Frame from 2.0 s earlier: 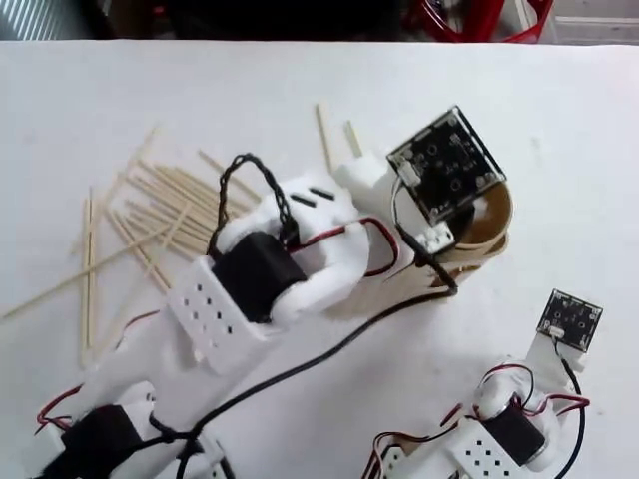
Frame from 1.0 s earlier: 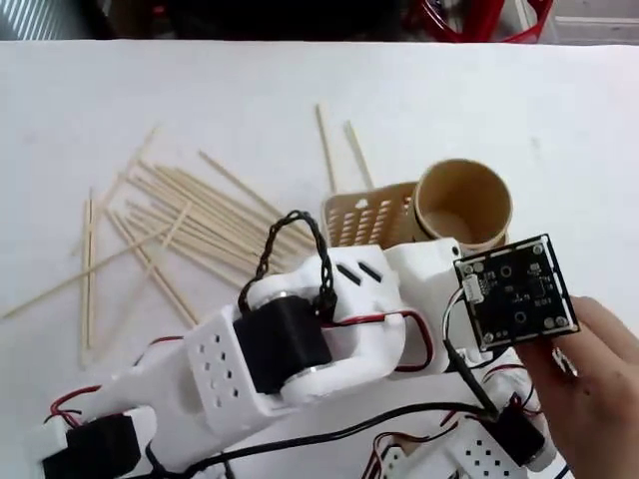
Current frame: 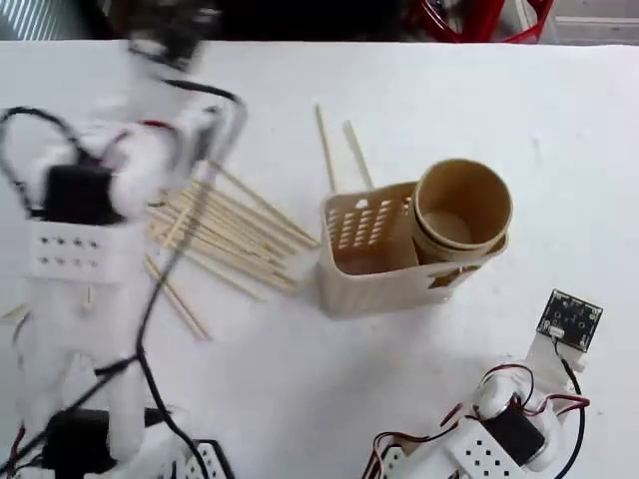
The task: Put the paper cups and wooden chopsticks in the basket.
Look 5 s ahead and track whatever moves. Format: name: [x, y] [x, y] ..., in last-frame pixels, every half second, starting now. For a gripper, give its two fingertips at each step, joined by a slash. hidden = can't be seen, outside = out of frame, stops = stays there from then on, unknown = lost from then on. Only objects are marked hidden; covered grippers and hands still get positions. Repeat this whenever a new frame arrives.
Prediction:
wooden chopstick: [146, 277] [146, 277] [146, 277] [146, 277] hidden hidden hidden hidden [141, 265] stops
left gripper: [185, 105]/[208, 112] [116, 215]/[141, 228] [119, 242]/[143, 255] [139, 247]/[163, 259] [148, 241]/[171, 252] [158, 234]/[180, 245] [158, 233]/[179, 242] [150, 243]/[166, 251] [140, 232]/[153, 240] [108, 221]/[126, 231] [65, 264]/[88, 275]

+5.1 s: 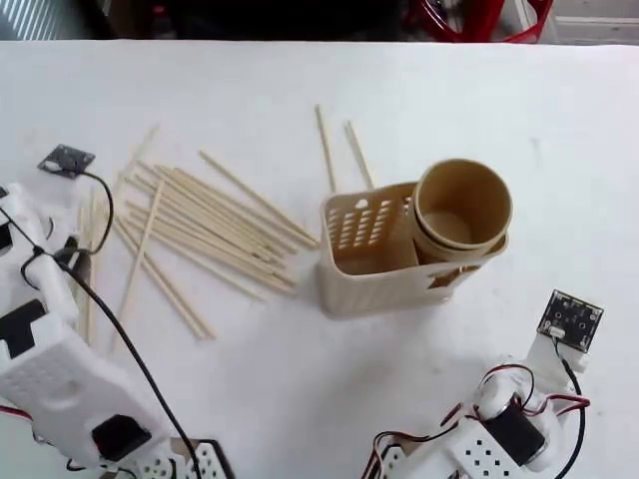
wooden chopstick: hidden [80, 257] [79, 244] [78, 222] [140, 130] [344, 85] [469, 118] [417, 142] [393, 222] stops
wooden chopstick: [92, 268] [90, 261] [87, 244] [82, 222] [143, 130] [347, 85] [472, 118] [419, 143] [363, 220] stops
wooden chopstick: [83, 282] [91, 277] [99, 274] [107, 272] stops
wooden chopstick: [163, 274] [166, 275] [172, 278] [180, 281] stops
wooden chopstick: [154, 273] [157, 281] [162, 288] [167, 294] stops
left gripper: [56, 272]/[81, 284] [71, 275]/[84, 282] [77, 256]/[85, 260] [77, 222]/[85, 226] [137, 148]/[147, 152] [329, 114]/[340, 121] [446, 143]/[455, 151] [393, 168]/[402, 175] [326, 156]/[351, 171] [211, 190]/[236, 204] [96, 225]/[120, 237]

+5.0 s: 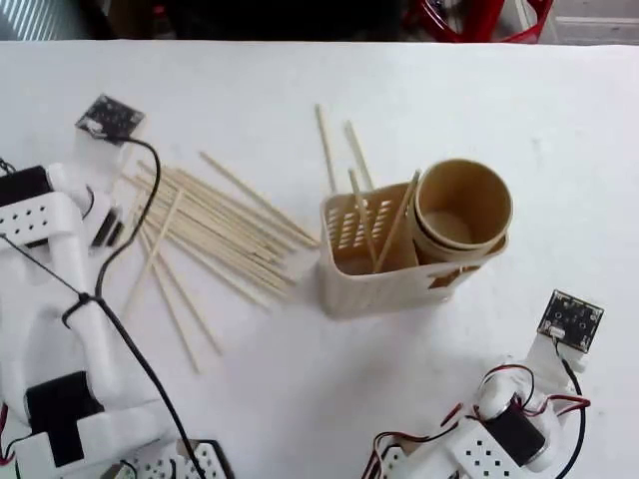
wooden chopstick: [107, 272] [107, 272] [107, 272] [107, 272] [107, 272] [109, 264] [67, 215] [103, 125] [278, 101] [436, 167] [421, 170]
wooden chopstick: [147, 266] [147, 266] [130, 266] [119, 266] [118, 266] [113, 263] [70, 215] [107, 125] [283, 101] [439, 167] [423, 170]
wooden chopstick: [180, 281] [180, 281] [180, 281] [180, 281] [180, 281] [194, 278] [189, 280] stops
left gripper: [96, 225]/[120, 237] [92, 263]/[138, 284] [94, 256]/[139, 274] [92, 256]/[130, 269] [101, 261]/[126, 271] [103, 270]/[112, 275] [65, 218]/[74, 222] [100, 142]/[112, 147] [268, 133]/[281, 139] [419, 177]/[431, 187] [383, 166]/[394, 174]

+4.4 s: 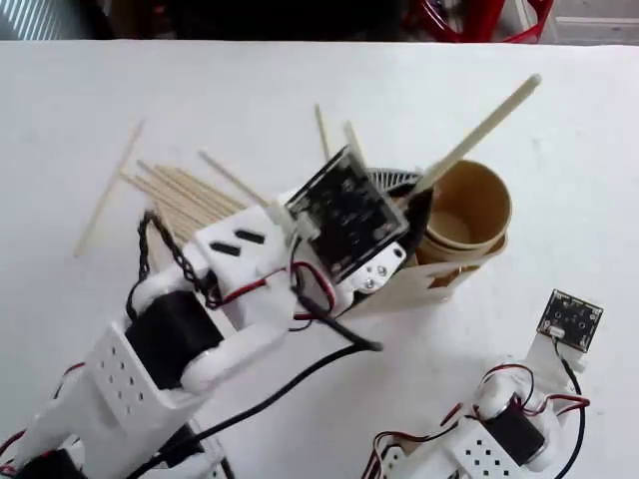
wooden chopstick: [439, 168] [424, 165] [406, 192] [388, 220] [384, 226] stops
wooden chopstick: [442, 168] [426, 165] [410, 190] [394, 215] [390, 220] stops
wooden chopstick: [189, 280] [189, 280] [189, 280] [189, 280] [189, 280] [189, 280] [193, 279] [199, 277] [188, 280] [178, 283] [180, 294]
left gripper: [421, 179]/[433, 189] [409, 173]/[419, 182] [275, 140]/[291, 145] [142, 107]/[162, 108] [87, 192]/[109, 199] [101, 241]/[137, 249] [126, 262]/[172, 267] [147, 265]/[187, 267] [152, 266]/[181, 267] [158, 266]/[175, 266] [162, 277]/[177, 277]

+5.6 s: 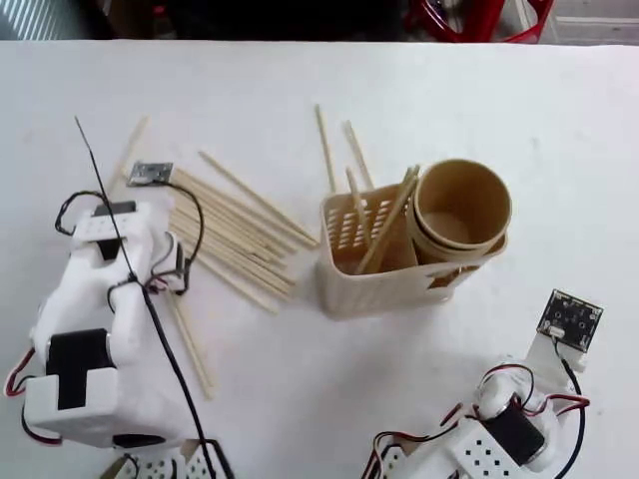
wooden chopstick: [184, 307] [163, 284] [159, 281] [156, 282] [154, 282] [152, 269] [152, 202] [153, 135] [304, 110] [376, 105] [329, 130]
wooden chopstick: [180, 319] [164, 311] [162, 311] [157, 301] [152, 290] [148, 281] hidden hidden hidden [119, 264] hidden
left gripper: [168, 289]/[180, 289] [153, 258]/[165, 259] [120, 239]/[143, 242] [130, 249]/[150, 251] [140, 258]/[156, 260] [149, 249]/[162, 251] [151, 167]/[163, 169] [153, 85]/[165, 87] [296, 98]/[310, 102] [363, 115]/[378, 122] [314, 140]/[331, 148]

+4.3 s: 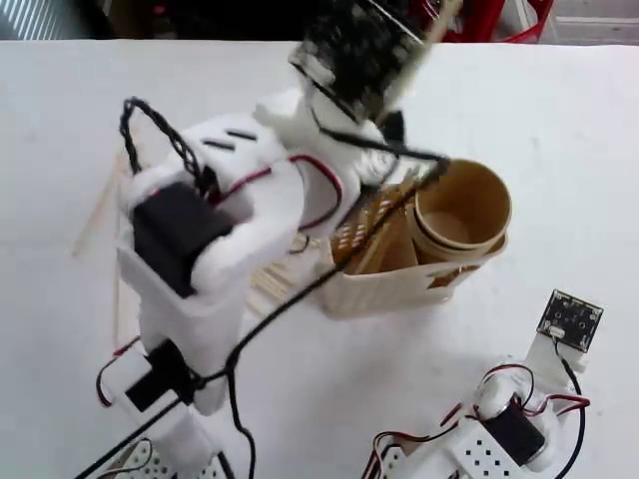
wooden chopstick: [394, 95] [348, 120] [329, 135] [354, 137] [375, 154] [384, 191] [381, 221] stops
wooden chopstick: [119, 264] hidden hidden hidden [119, 264] [119, 264] [119, 264] [119, 264] [121, 264] [100, 225] [80, 185]
left gripper: [382, 106]/[397, 112] [334, 130]/[350, 138] [317, 140]/[334, 149] [349, 129]/[367, 138] [375, 138]/[392, 150] [304, 153]/[322, 163] [103, 130]/[123, 130] [80, 251]/[107, 258] [99, 253]/[128, 259] [85, 220]/[107, 225] [71, 186]/[85, 190]

